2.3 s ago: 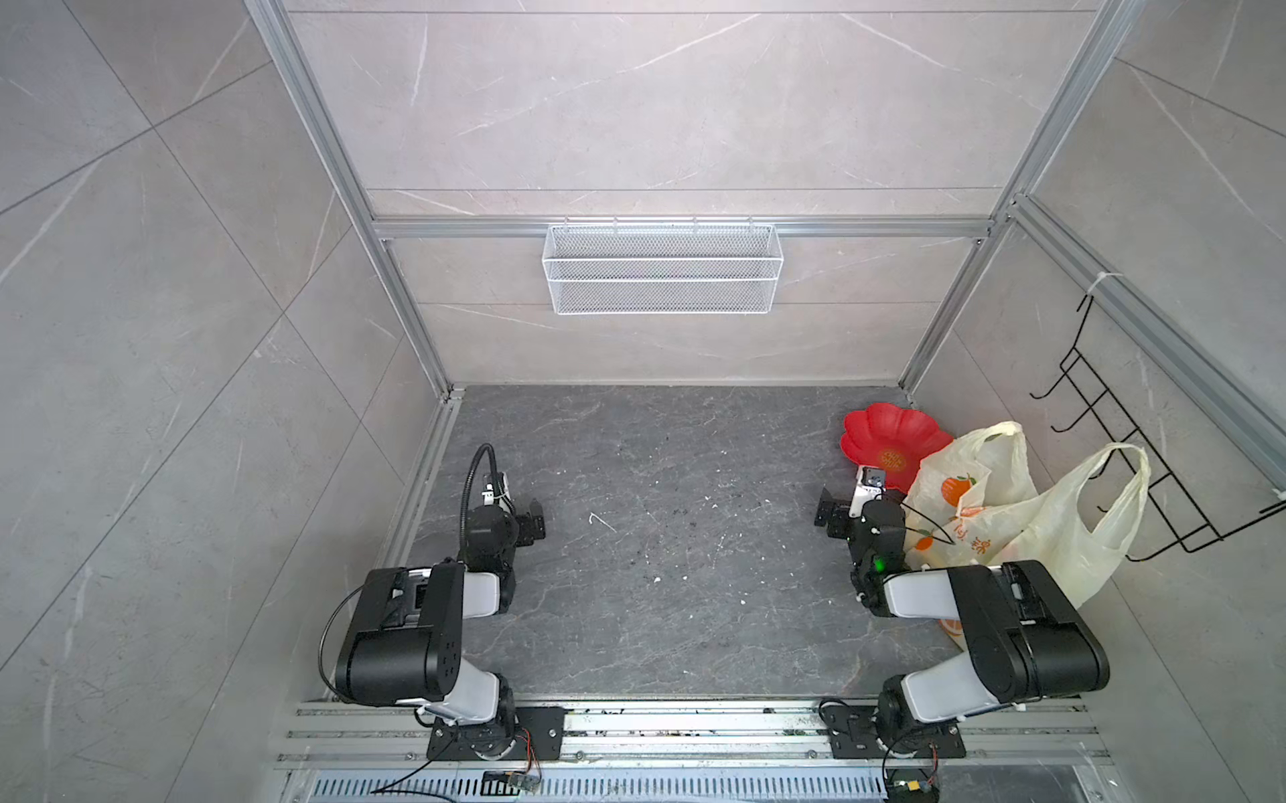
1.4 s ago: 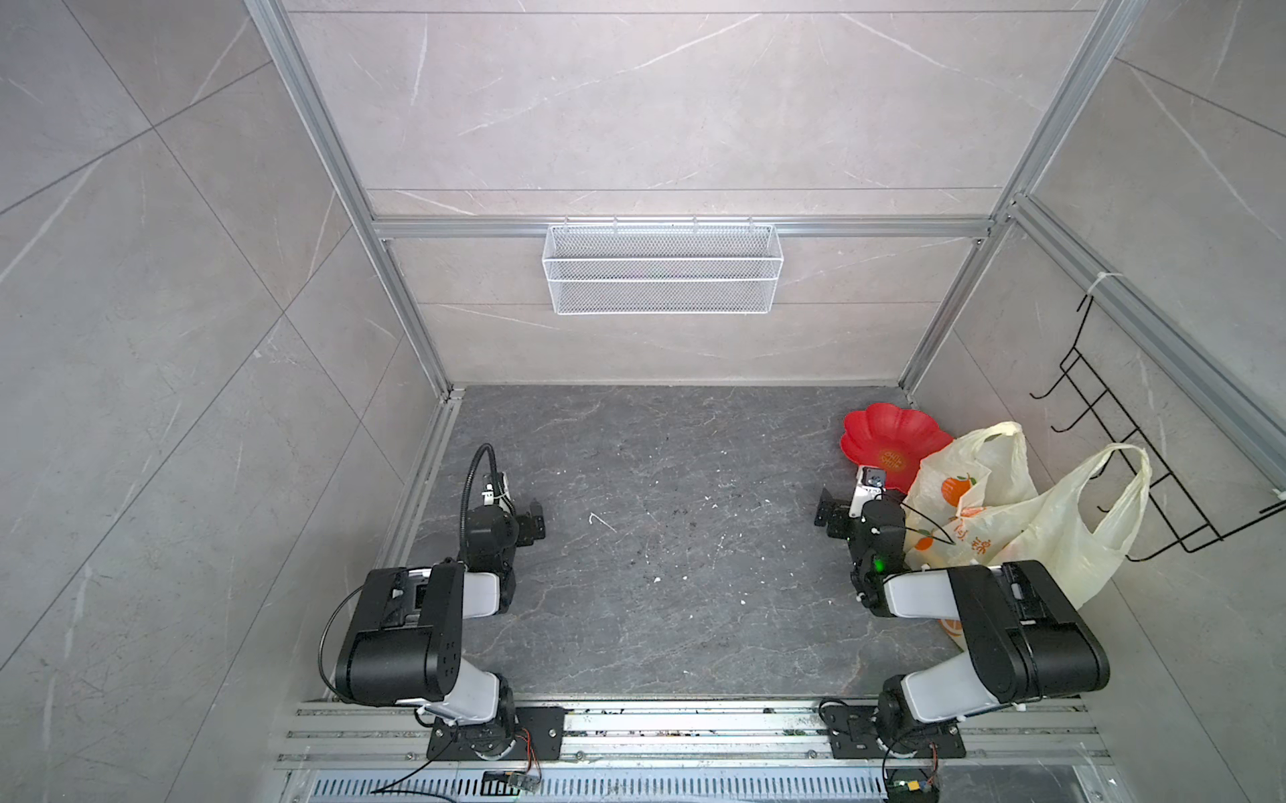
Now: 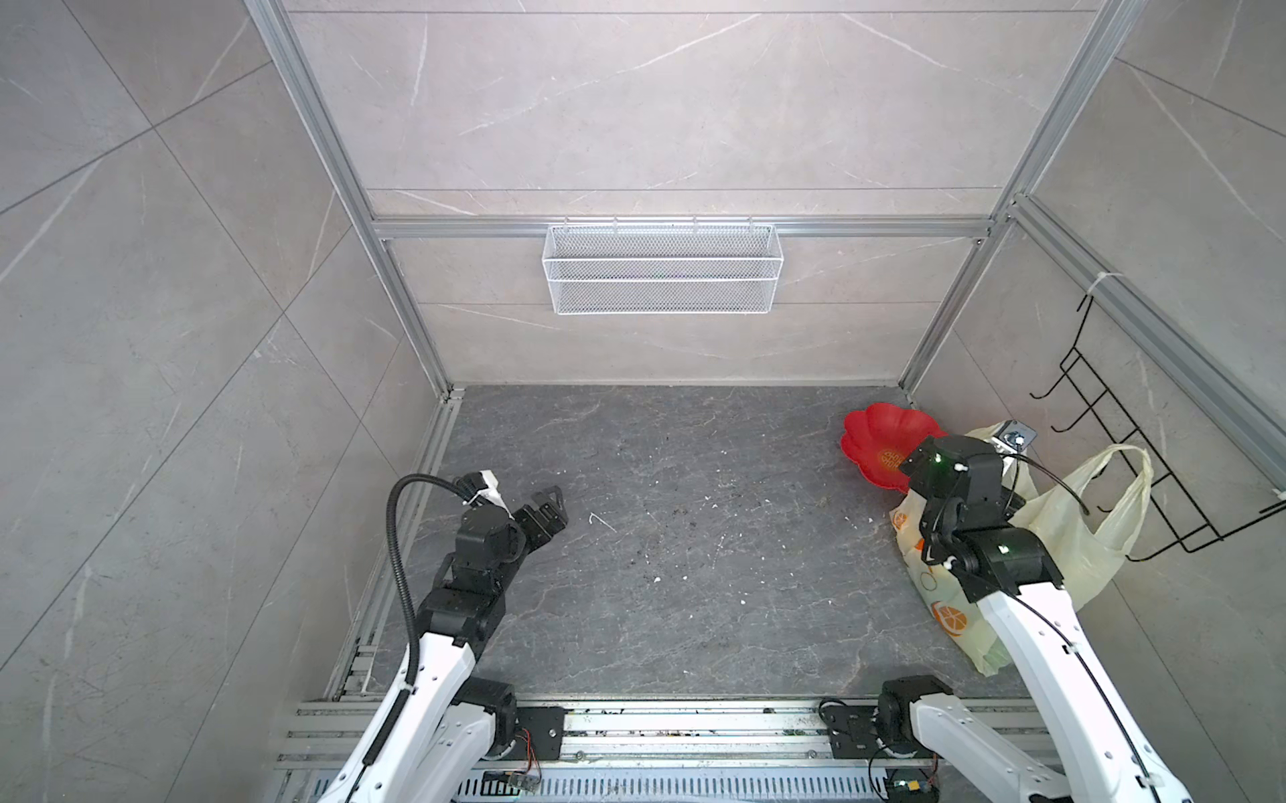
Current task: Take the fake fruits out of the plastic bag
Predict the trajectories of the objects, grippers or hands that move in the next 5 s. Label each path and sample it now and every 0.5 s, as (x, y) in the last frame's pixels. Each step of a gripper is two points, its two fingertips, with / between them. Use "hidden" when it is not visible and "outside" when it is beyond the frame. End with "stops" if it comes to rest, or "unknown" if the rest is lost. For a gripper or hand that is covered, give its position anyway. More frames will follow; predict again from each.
cream plastic bag with orange fruit print: (1015, 546) (1015, 546) (1016, 545) (1013, 544) (980, 529) (879, 500) (761, 478) (717, 476) stops
left gripper: (555, 490)/(567, 520) (578, 491)/(581, 520) (588, 492)/(588, 520) (591, 493)/(590, 520) (586, 493)/(588, 519) (564, 498)/(573, 524) (542, 508)/(555, 535) (540, 477)/(550, 508) (598, 452)/(595, 492) (674, 459)/(659, 494) (667, 456)/(658, 475)
right gripper: (922, 444)/(902, 472) (918, 471)/(901, 499) (905, 479)/(892, 503) (893, 456)/(885, 471) (844, 457)/(839, 472) (732, 474)/(730, 490) (628, 495)/(631, 510) (633, 503)/(641, 532) (693, 501)/(703, 545) (746, 504)/(749, 550) (752, 503)/(750, 547)

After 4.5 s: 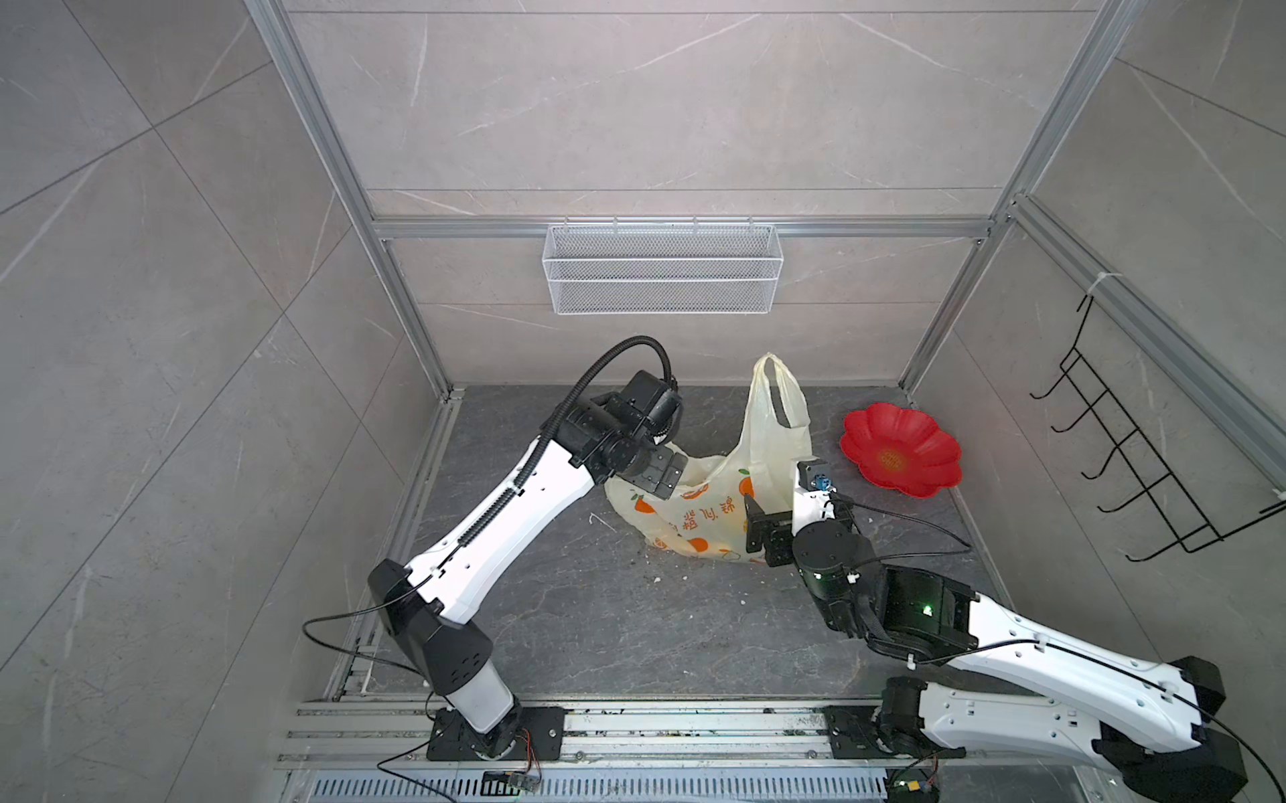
cream plastic bag with orange fruit print: (711, 478) (713, 479) (700, 481) (679, 486) (677, 492) (677, 501) (684, 517) (691, 528) stops
left gripper: (679, 460)/(663, 494) (667, 456)/(658, 474) (636, 448)/(633, 458) (599, 451)/(599, 463) (594, 465)/(594, 477) (574, 472)/(575, 482) (566, 499)/(566, 509) (585, 517)/(585, 527) (585, 498)/(585, 511) (599, 474)/(601, 498) (632, 507)/(629, 534)
right gripper: (749, 504)/(752, 550) (752, 503)/(750, 546) (752, 477)/(745, 518) (728, 417)/(719, 455) (707, 385)/(704, 407) (752, 420)/(751, 431) (795, 488)/(793, 498) (808, 513)/(806, 521) stops

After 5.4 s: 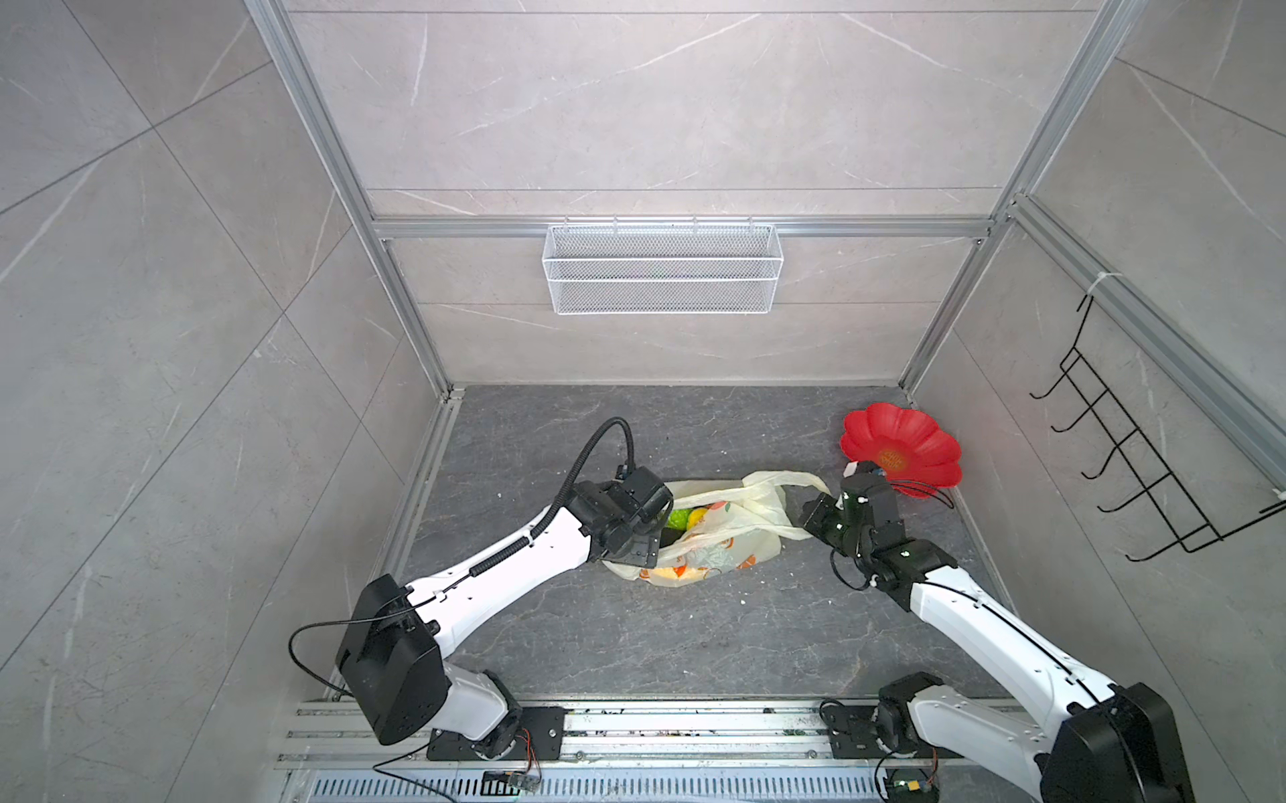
cream plastic bag with orange fruit print: (699, 528) (698, 529) (690, 529) (679, 525) (680, 526) (679, 528) (675, 528) (673, 516) (673, 499) stops
round light green fake fruit: (675, 518) (674, 518) (666, 518) (649, 518) (646, 520) (648, 522) (649, 522) (649, 520) hidden (651, 494) (651, 494)
red fake apple: (709, 512) (709, 512) (702, 513) (683, 510) (679, 510) (680, 510) (681, 510) (676, 500) (672, 485) stops
yellow fake fruit: (697, 520) (697, 520) (693, 521) (675, 525) (672, 527) (675, 527) (678, 526) (681, 526) hidden hidden hidden
left gripper: (659, 534)/(651, 562) (662, 526)/(655, 550) (636, 520)/(633, 535) (610, 513)/(609, 524) (611, 517)/(610, 527) (617, 521)/(615, 531) (621, 523)/(619, 533) (607, 509)/(607, 519) (590, 483)/(591, 493) (600, 469)/(600, 479) (611, 477)/(610, 488)
right gripper: (804, 512)/(802, 520) (807, 515)/(805, 523) (806, 510)/(804, 519) (786, 482)/(784, 495) (770, 470)/(766, 496) (741, 468)/(743, 504) (698, 472)/(712, 511) (718, 473)/(727, 498) (758, 478)/(756, 487) (757, 493)/(755, 501) (750, 508)/(748, 517)

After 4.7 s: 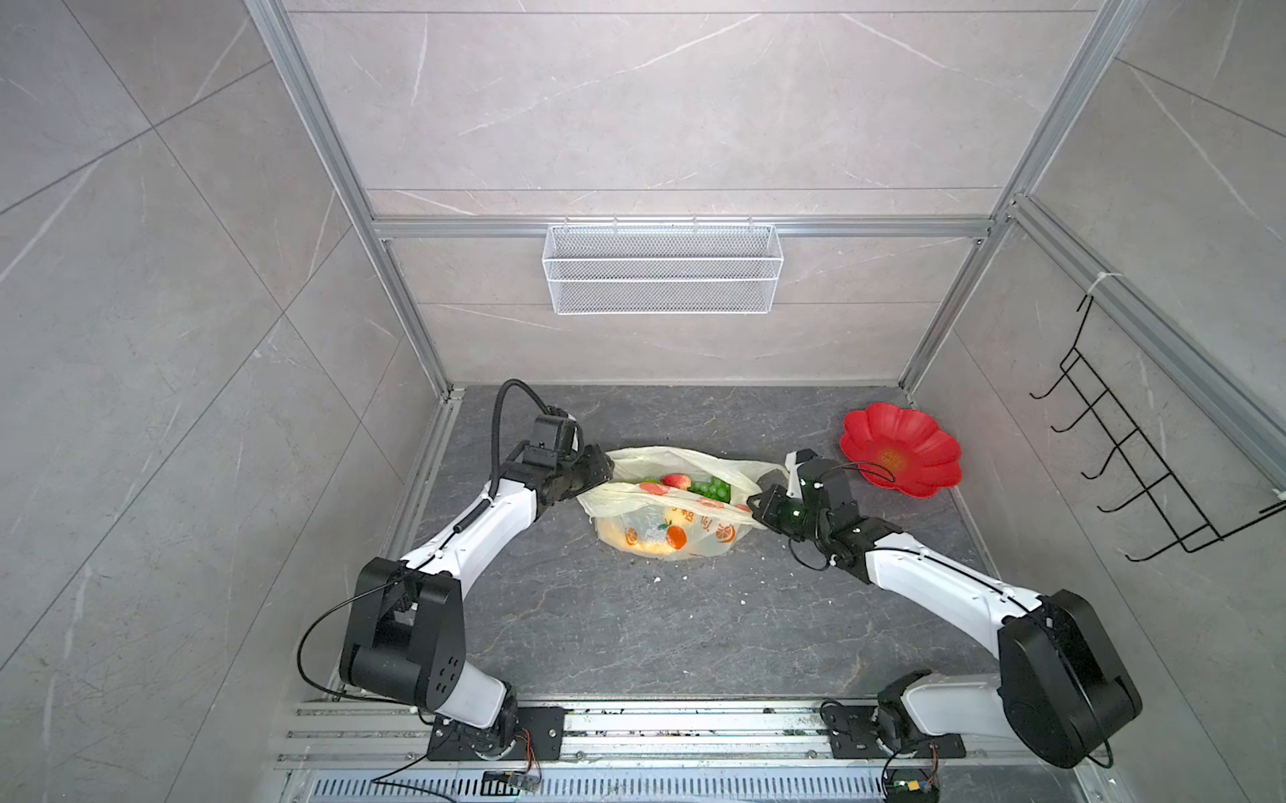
left gripper: (609, 466)/(609, 476) (612, 485)/(610, 495) (594, 515)/(595, 523) (605, 524)/(605, 534) (607, 524)/(607, 534) (605, 524)/(605, 534) (580, 527)/(581, 537) (597, 533)/(598, 544) (616, 508)/(609, 520) stops
right gripper: (753, 502)/(752, 510) (747, 512)/(745, 522) (754, 508)/(751, 517) (745, 494)/(745, 512) (723, 478)/(727, 516) (711, 480)/(719, 498) (740, 471)/(741, 481) (742, 462)/(742, 470) (740, 460)/(740, 468) (731, 461)/(731, 479) (721, 463)/(721, 492)

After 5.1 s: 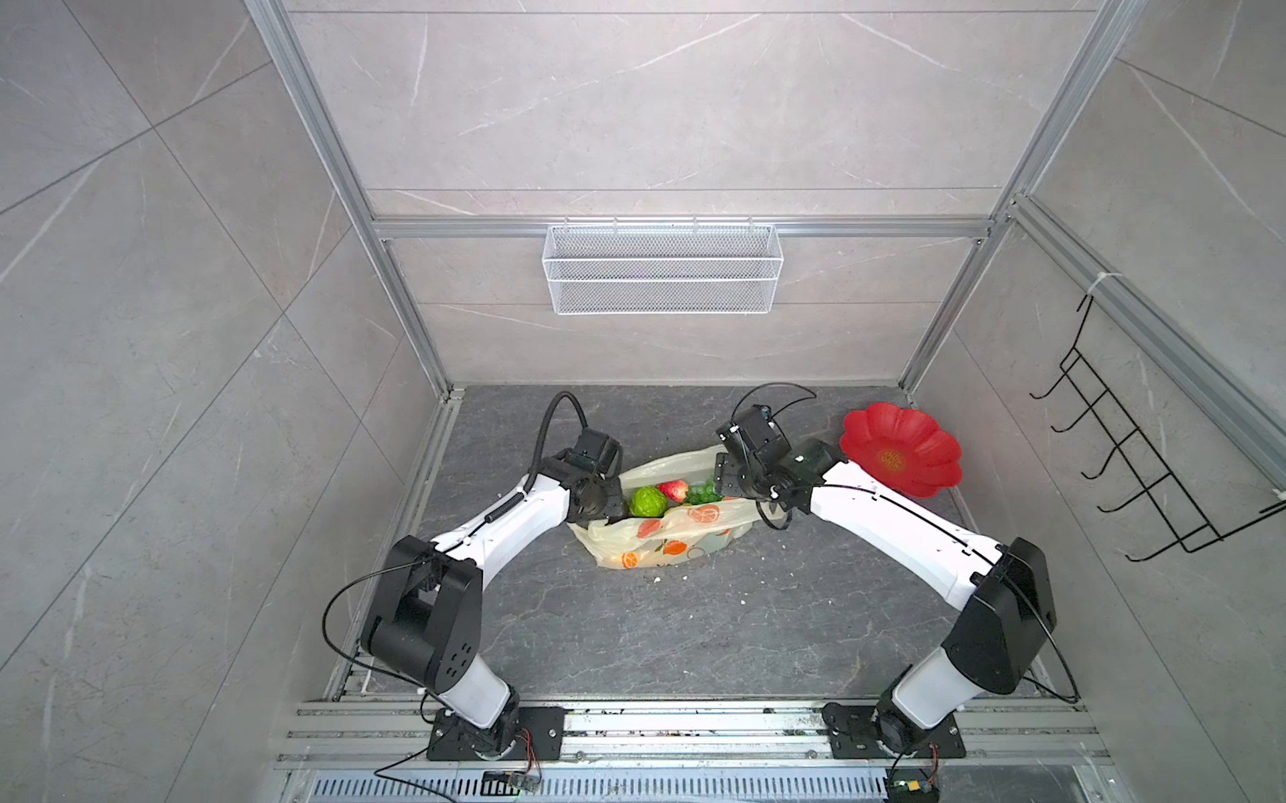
dark brown fake fruit: hidden hidden (607, 512) hidden hidden (617, 488) (612, 499) (621, 518) (621, 522) (621, 524) hidden
left gripper: (615, 510)/(607, 520) (601, 508)/(594, 518) (581, 494)/(578, 503) (588, 477)/(585, 486) (610, 481)/(606, 490) (612, 498)/(607, 508) (591, 535)/(590, 545) (598, 565)/(598, 575) (597, 568)/(597, 578) (595, 570)/(595, 580) (581, 565)/(583, 575)
right gripper: (719, 464)/(719, 494) (718, 483)/(722, 502) (732, 495)/(734, 504) (738, 497)/(738, 506) (728, 506)/(728, 515) (728, 510)/(728, 519) (737, 514)/(737, 522) (750, 529)/(750, 537) (743, 504)/(741, 523) (731, 482)/(732, 501) (740, 464)/(740, 473)

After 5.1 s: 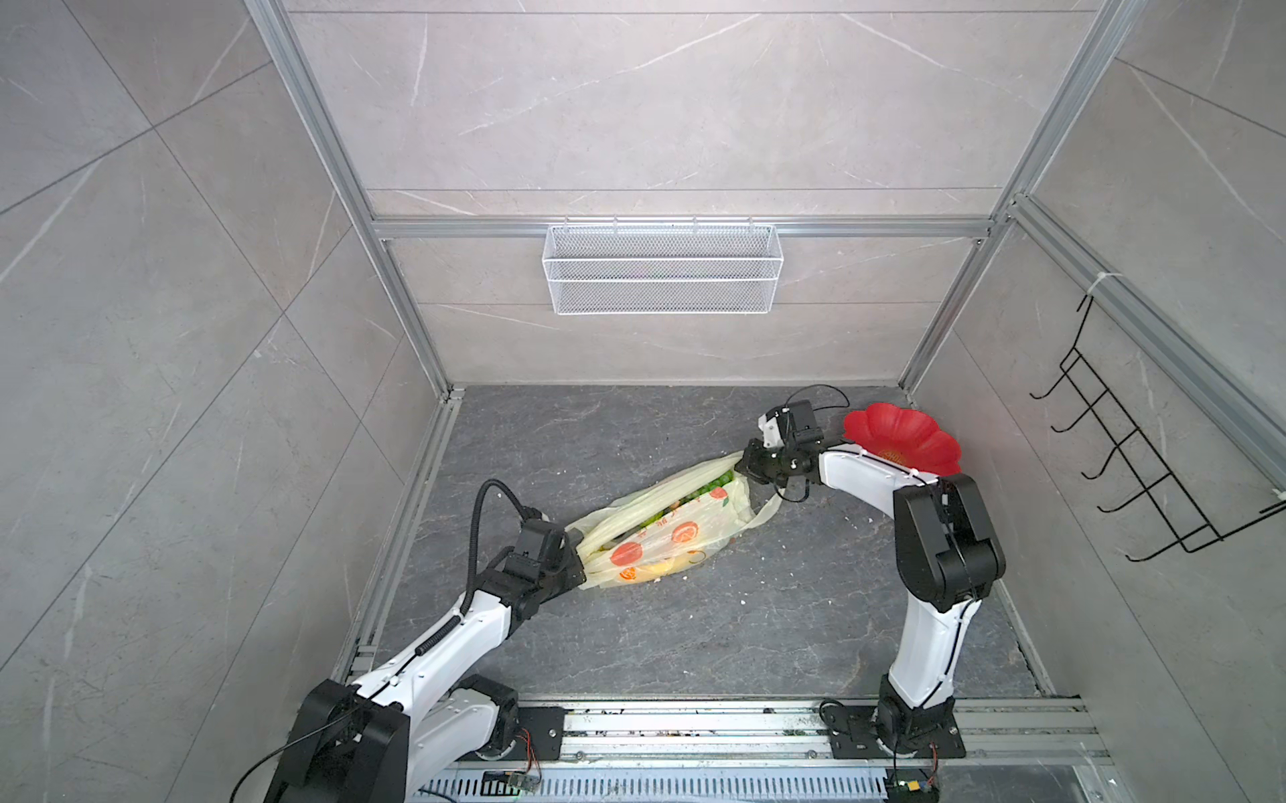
cream plastic bag with orange fruit print: (667, 522) (675, 505) (676, 502) (677, 507) (681, 511) (651, 494) (636, 484) (645, 491) (649, 492) (635, 492) (625, 492)
round light green fake fruit: hidden (649, 496) (650, 497) (654, 499) (659, 500) (630, 483) (613, 473) (621, 478) (621, 478) (614, 480) (609, 482)
red fake apple: hidden (665, 480) (666, 481) (671, 483) (677, 485) (650, 469) (636, 460) (643, 466) (643, 466) (635, 468) (629, 470)
yellow fake fruit: hidden (687, 508) (689, 509) (696, 514) (700, 519) (669, 501) (653, 492) stops
bunch of green fake grapes: (709, 490) (698, 476) (696, 473) (701, 479) (706, 485) (681, 468) (667, 460) (674, 468) (675, 470) (668, 470) (663, 470)
dark green fake avocado: hidden hidden hidden (723, 502) (728, 510) (697, 492) (682, 485) stops
dark brown fake fruit: hidden (625, 522) (626, 522) (629, 522) (631, 522) (603, 504) (589, 493) hidden hidden hidden (579, 494)
left gripper: (579, 564)/(581, 574) (604, 563)/(604, 573) (612, 562)/(612, 572) (614, 562)/(614, 572) (610, 560)/(610, 570) (580, 537)/(580, 547) (567, 525)/(567, 535) (582, 519)/(581, 533) (599, 496)/(597, 516) (579, 492)/(575, 506) (567, 490)/(561, 500)
right gripper: (742, 462)/(742, 470) (721, 435)/(721, 444) (727, 452)/(724, 467) (747, 497)/(745, 510) (755, 513)/(753, 525) (724, 494)/(722, 506) (710, 490)/(708, 502) (715, 504)/(713, 516) (711, 508)/(709, 520) (708, 502)/(706, 514) (705, 498)/(703, 510)

